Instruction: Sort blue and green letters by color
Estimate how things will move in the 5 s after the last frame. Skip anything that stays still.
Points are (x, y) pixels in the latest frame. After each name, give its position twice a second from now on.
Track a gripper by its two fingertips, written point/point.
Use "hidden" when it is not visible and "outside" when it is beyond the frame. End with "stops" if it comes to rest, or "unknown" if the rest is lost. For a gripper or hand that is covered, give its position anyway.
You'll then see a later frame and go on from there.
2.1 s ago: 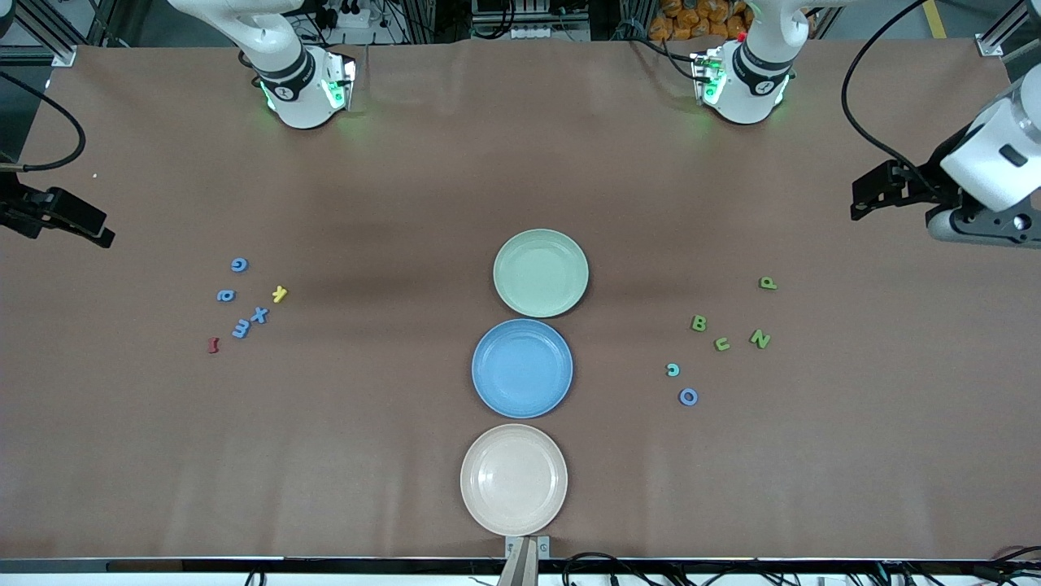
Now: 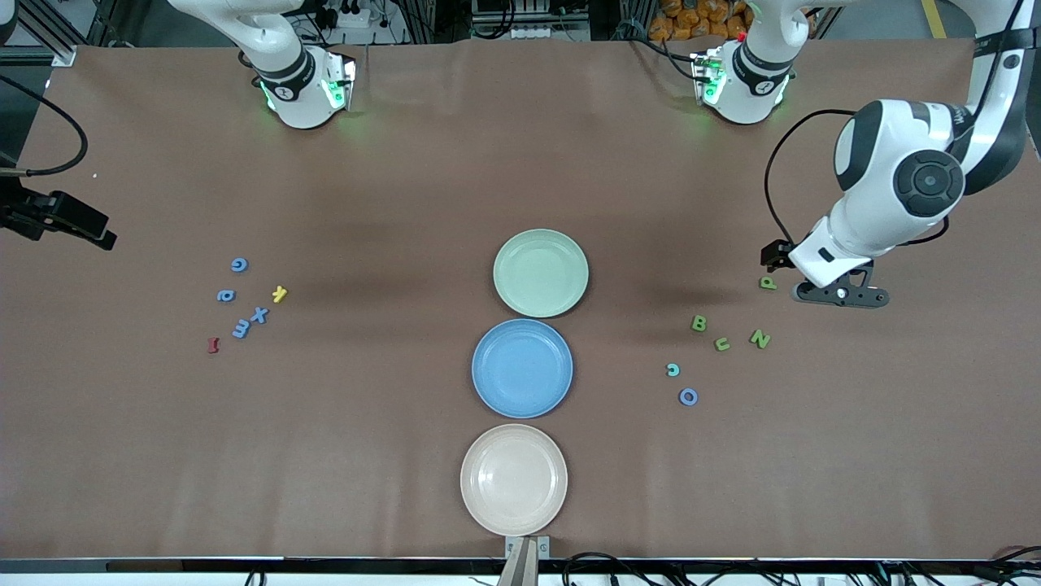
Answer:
robot's left gripper: (771, 269)/(823, 274) (757, 275)/(805, 279) (760, 290)/(805, 293) (765, 280)/(809, 283) (751, 276)/(793, 283) (748, 285)/(790, 292) (750, 285)/(791, 293) (754, 285)/(795, 293) (765, 289)/(785, 293) (765, 290)/(782, 293) (751, 305)/(768, 308)
robot's right gripper: (45, 235)/(111, 243) (36, 261)/(96, 271) (41, 277)/(101, 286) (84, 304)/(138, 314) (130, 309)/(177, 319) (147, 286)/(190, 297) (173, 272)/(213, 285) (200, 265)/(237, 276) (199, 262)/(235, 273) (207, 260)/(243, 271) (218, 257)/(249, 266)

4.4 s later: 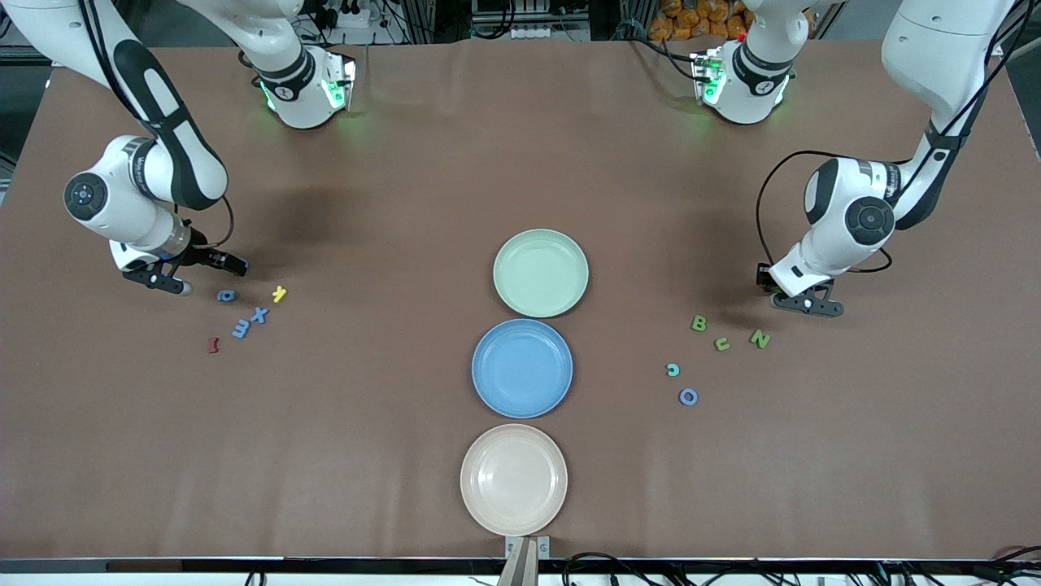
blue letter G: (239, 264) hidden (239, 264) hidden hidden hidden hidden hidden hidden (475, 365) (499, 365)
robot's left gripper: (766, 289)/(784, 292) (757, 301)/(774, 303) (723, 308)/(740, 310) (653, 293)/(669, 294) (581, 259)/(597, 260) (549, 255)/(565, 255) (544, 260)/(583, 258) (602, 294)/(643, 290) (660, 325)/(700, 314) (707, 341)/(746, 327) (709, 354)/(743, 334)
robot's right gripper: (206, 261)/(241, 271) (214, 258)/(248, 267) (222, 258)/(249, 266) (229, 262)/(242, 265) (227, 267)/(241, 271) (216, 289)/(230, 293) (258, 320)/(272, 326) (324, 357)/(338, 363) (400, 377)/(415, 381) (456, 375)/(471, 377) (495, 367)/(510, 368)

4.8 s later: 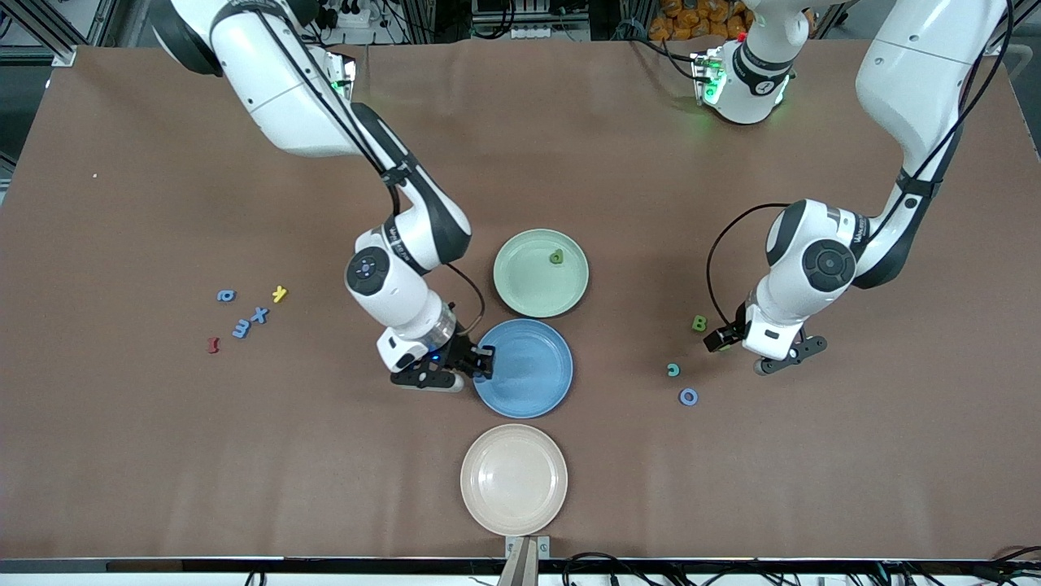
green letter U: (721, 343) hidden hidden hidden hidden hidden hidden hidden (558, 269) (527, 244) (526, 243)
blue letter G: (486, 363) (511, 367) (509, 377) stops
robot's left gripper: (713, 349)/(750, 332) (704, 354)/(738, 334) (703, 353)/(737, 334) (709, 351)/(728, 341) (714, 350)/(724, 344) (709, 351)/(719, 346) (676, 345)/(688, 341) (611, 310)/(623, 305) (554, 267)/(566, 263) (529, 242)/(541, 238) (528, 242)/(540, 238)
robot's right gripper: (476, 374)/(491, 374) (497, 362)/(520, 366) (463, 369)/(501, 377) (359, 382)/(399, 394) (244, 361)/(287, 372) (202, 337)/(240, 350) (217, 319)/(252, 335) (228, 314)/(261, 330) (237, 309)/(269, 324) (247, 315)/(263, 323) (249, 317)/(259, 322)

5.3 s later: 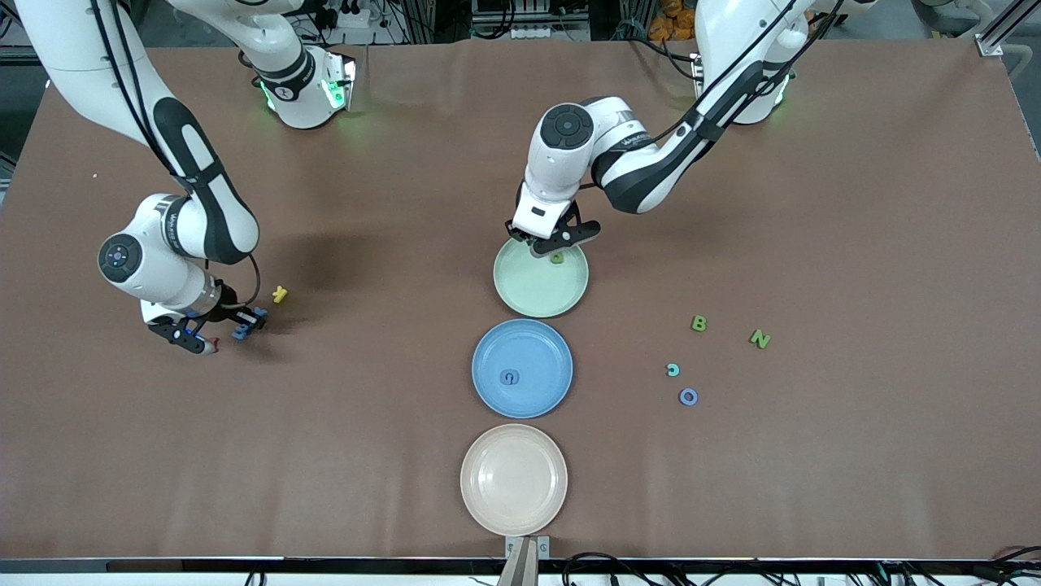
green letter U: (525, 243) hidden hidden (535, 282) stops
blue letter X: (259, 314) (250, 327) (275, 351) (345, 364) (423, 365) (478, 362) (508, 357) stops
robot's left gripper: (528, 242)/(539, 237) (523, 240)/(535, 236) (526, 265)/(538, 260) (527, 278)/(560, 265) (570, 290)/(609, 277) (617, 290)/(659, 282) (658, 298)/(701, 298) (680, 303)/(723, 311) (684, 308)/(725, 321) (684, 309)/(724, 321) (692, 316)/(734, 327)
robot's right gripper: (249, 318)/(259, 324) (240, 331)/(251, 337) (266, 356)/(276, 363) (331, 371)/(342, 377) (413, 372)/(425, 377) (466, 375)/(478, 379) (493, 370)/(511, 376) (471, 366)/(508, 379) (393, 386)/(431, 403) (273, 383)/(309, 402) (200, 349)/(234, 373)

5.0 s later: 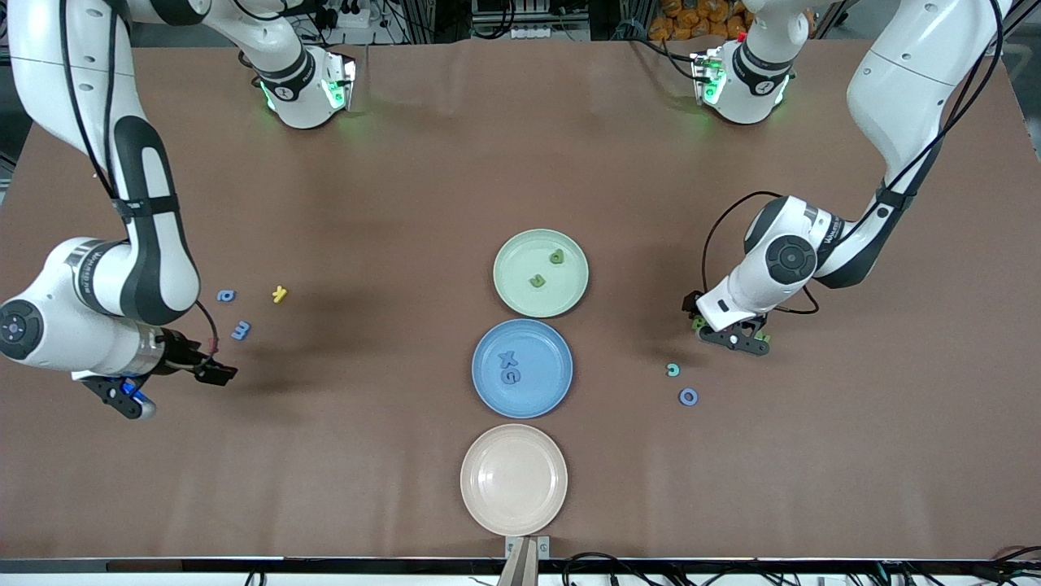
green letter B: (698, 324) (698, 324) hidden hidden hidden hidden hidden hidden hidden (538, 249) (538, 249)
blue letter E: (241, 329) (241, 329) (241, 329) (241, 329) (241, 329) hidden hidden hidden hidden hidden (512, 352)
robot's left gripper: (692, 316)/(734, 327) (689, 318)/(730, 328) (691, 323)/(724, 331) (697, 329)/(712, 331) (695, 330)/(708, 332) (646, 318)/(659, 318) (580, 282)/(593, 281) (535, 244)/(548, 243) (518, 251)/(546, 247) (536, 275)/(577, 267) (598, 308)/(640, 301)
robot's right gripper: (197, 348)/(231, 372) (203, 333)/(234, 357) (220, 327)/(249, 350) (229, 327)/(249, 342) (234, 332)/(243, 338) (232, 340)/(241, 345) (252, 363)/(262, 367) (310, 374)/(321, 377) (386, 383)/(397, 384) (444, 386)/(455, 387) (489, 371)/(501, 372)

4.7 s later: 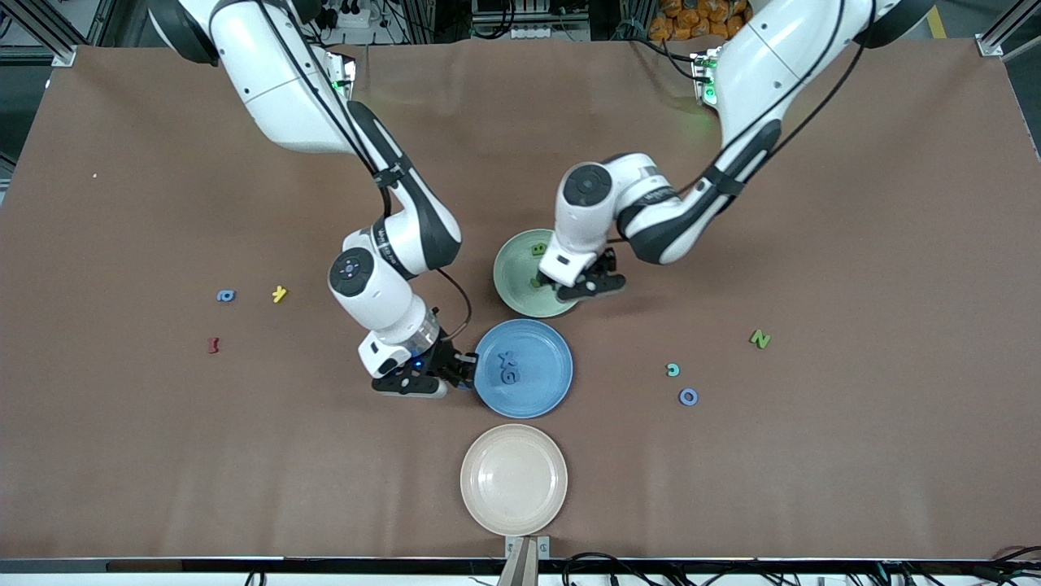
robot's left gripper: (555, 287)/(596, 278) (619, 314)/(662, 308) (662, 318)/(706, 320) (710, 323)/(753, 340) (744, 326)/(783, 352) (744, 329)/(780, 356) (749, 332)/(785, 358) (751, 334)/(784, 358) (765, 344)/(779, 353) (757, 344)/(771, 353) (726, 348)/(741, 355)
robot's right gripper: (460, 383)/(471, 384) (496, 365)/(512, 366) (471, 367)/(512, 372) (402, 393)/(440, 404) (299, 399)/(337, 407) (196, 371)/(237, 374) (148, 339)/(192, 340) (179, 313)/(220, 315) (196, 300)/(235, 302) (205, 289)/(240, 291) (216, 291)/(230, 292)

